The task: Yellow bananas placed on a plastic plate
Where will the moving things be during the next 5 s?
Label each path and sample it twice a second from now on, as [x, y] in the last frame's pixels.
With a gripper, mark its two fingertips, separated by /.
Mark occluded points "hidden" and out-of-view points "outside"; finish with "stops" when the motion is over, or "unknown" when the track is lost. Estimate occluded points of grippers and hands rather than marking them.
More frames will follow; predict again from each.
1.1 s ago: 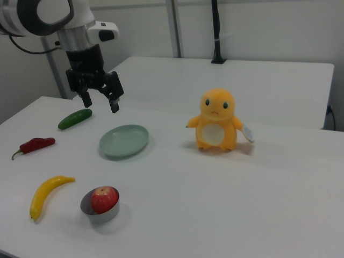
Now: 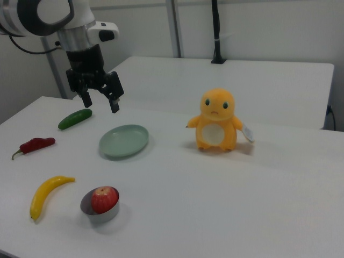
yellow banana: [46, 192] [46, 192] [46, 192] [46, 192] [46, 192] [46, 192] [46, 192] [46, 192] [46, 190] [46, 185] [46, 180]
black robot gripper: [88, 106]/[115, 111] [88, 106]/[115, 111] [88, 106]/[115, 111] [73, 108]/[99, 112] [58, 110]/[84, 113] [40, 122]/[66, 123] [25, 147]/[50, 149] [29, 168]/[53, 171] [33, 180]/[53, 184] [35, 179]/[51, 182] [38, 178]/[49, 181]

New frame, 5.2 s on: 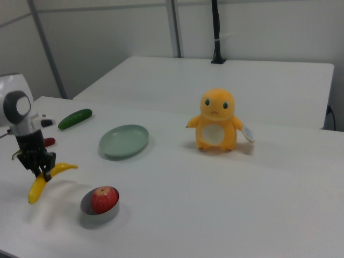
yellow banana: [46, 178] [51, 147] [63, 121] [105, 119] [116, 119] [122, 121] [121, 126] [122, 130] [125, 134] [127, 137] [127, 137]
black robot gripper: [39, 177]/[48, 180] [43, 146]/[53, 149] [55, 120]/[65, 124] [98, 118]/[106, 122] [110, 119]/[117, 123] [115, 121]/[122, 124] [114, 125]/[122, 128] [113, 125]/[124, 129] [112, 122]/[129, 127] [113, 118]/[133, 123] [116, 113]/[138, 117]

